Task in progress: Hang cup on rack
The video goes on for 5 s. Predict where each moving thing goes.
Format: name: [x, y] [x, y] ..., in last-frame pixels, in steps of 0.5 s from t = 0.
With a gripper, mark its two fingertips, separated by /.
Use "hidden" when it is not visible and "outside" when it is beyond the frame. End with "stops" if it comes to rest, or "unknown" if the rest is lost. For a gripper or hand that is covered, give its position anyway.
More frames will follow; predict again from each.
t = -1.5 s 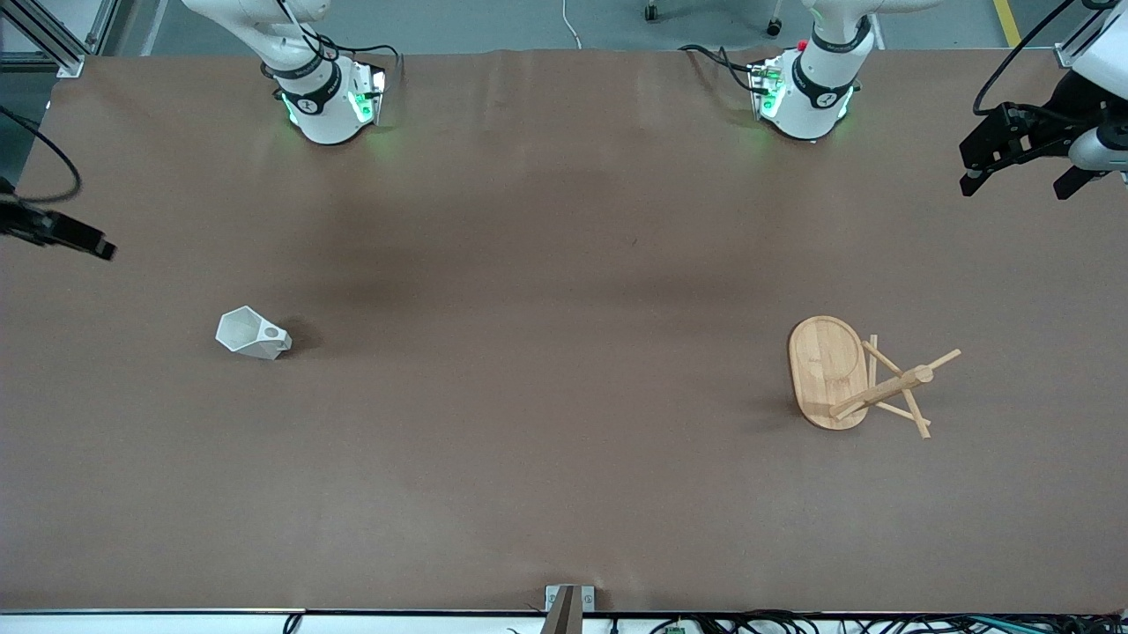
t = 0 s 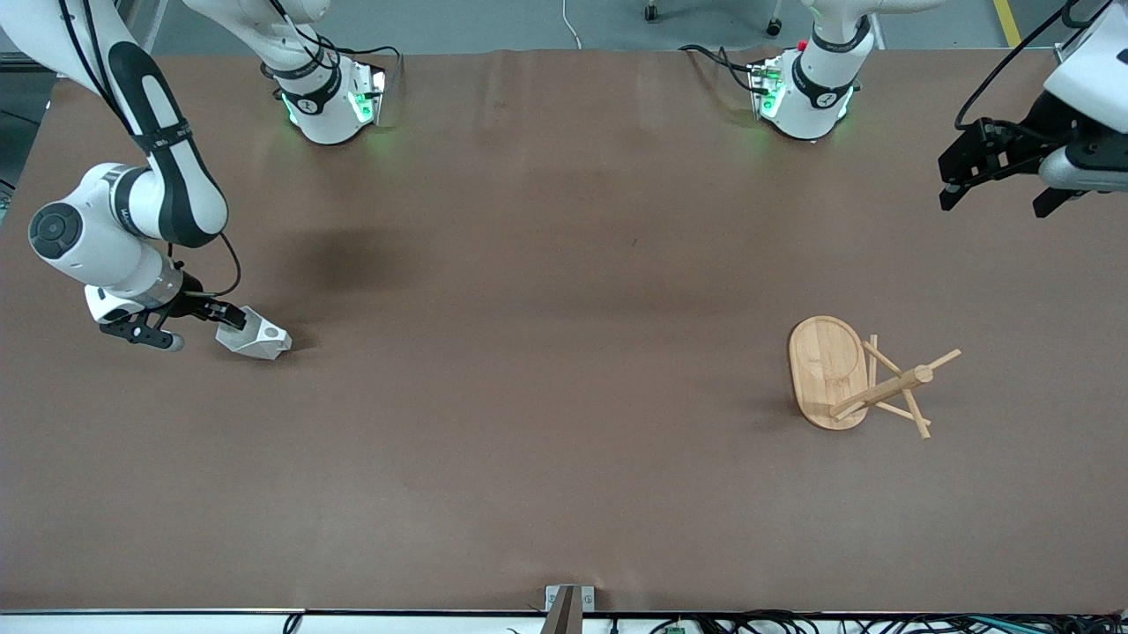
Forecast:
white faceted cup: [252, 333] [253, 333] [253, 333] [283, 323] [335, 306] [401, 281] [498, 239] [529, 222] stops
robot's left gripper: [948, 203]/[1035, 209] [937, 212]/[1022, 219] [938, 213]/[1023, 220] [939, 213]/[1025, 219] [920, 212]/[1004, 221] [774, 210]/[848, 237] [635, 161]/[687, 212] [586, 154]/[620, 212] [562, 160]/[588, 219] [553, 182]/[574, 242] [549, 195]/[566, 251]
robot's right gripper: [203, 314]/[238, 323] [221, 319]/[240, 324] [235, 329]/[237, 330] [212, 329]/[215, 329] [264, 315]/[267, 315] [401, 278]/[403, 277] [491, 242]/[492, 241] [525, 220]/[526, 220] stops

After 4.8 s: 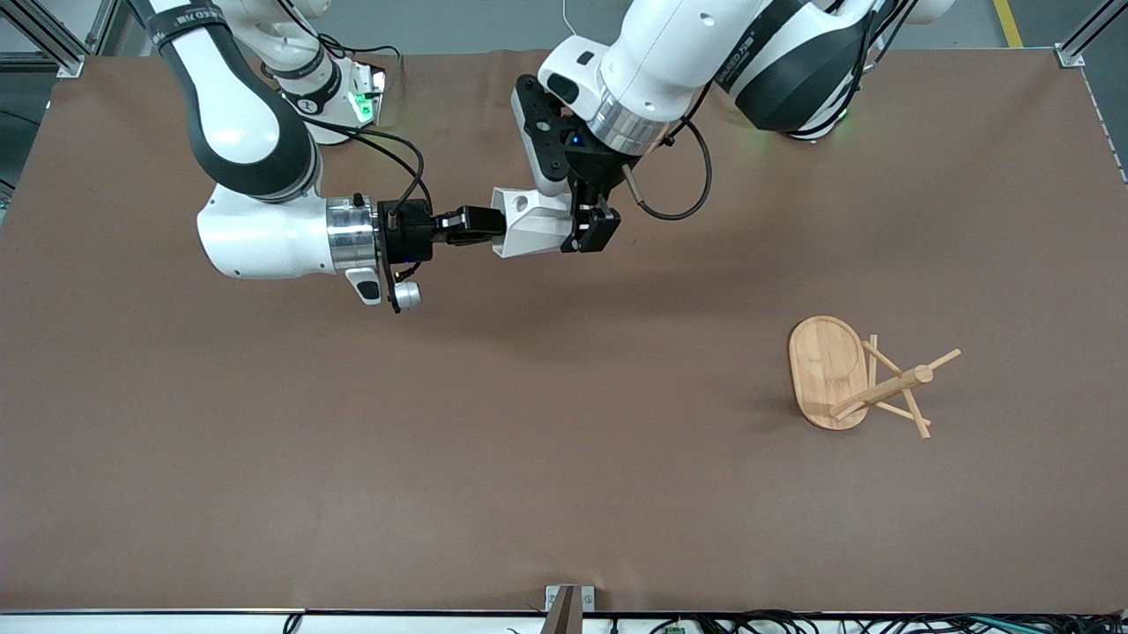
white faceted cup: [536, 222] [538, 225] [541, 229] [568, 243] [641, 279] [713, 315] [769, 322] [809, 329] [822, 340] [829, 347] [839, 351]
robot's left gripper: [548, 189]/[567, 248] [551, 204]/[564, 250] [552, 206]/[566, 252] [567, 212]/[582, 259] [634, 248]/[665, 293] [702, 275]/[747, 308] [765, 283]/[811, 304] [792, 297]/[835, 311] [811, 307]/[854, 324] [815, 314]/[856, 331] [825, 319]/[866, 335]
robot's right gripper: [531, 223]/[532, 222] [532, 224]/[533, 223] [531, 224]/[535, 220] [435, 271]/[453, 266] [240, 297]/[280, 309] [80, 243]/[134, 261] [1, 188]/[65, 207] [11, 197]/[77, 213] outside/[69, 208] stops

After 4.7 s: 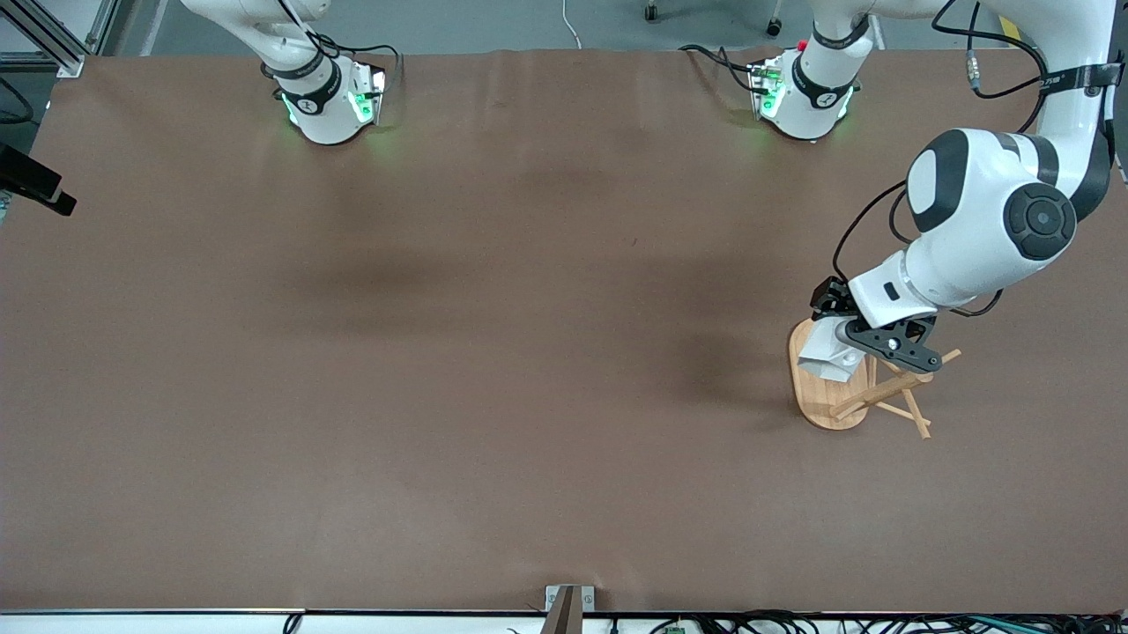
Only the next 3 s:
white faceted cup: [832, 349] [844, 352] [851, 356] [863, 384] stops
robot's left gripper: [818, 316]/[859, 333] [829, 320]/[870, 336] [834, 325]/[875, 340] [840, 322]/[895, 340] [890, 272]/[955, 284] [932, 210]/[1004, 218] [954, 198]/[1035, 200]

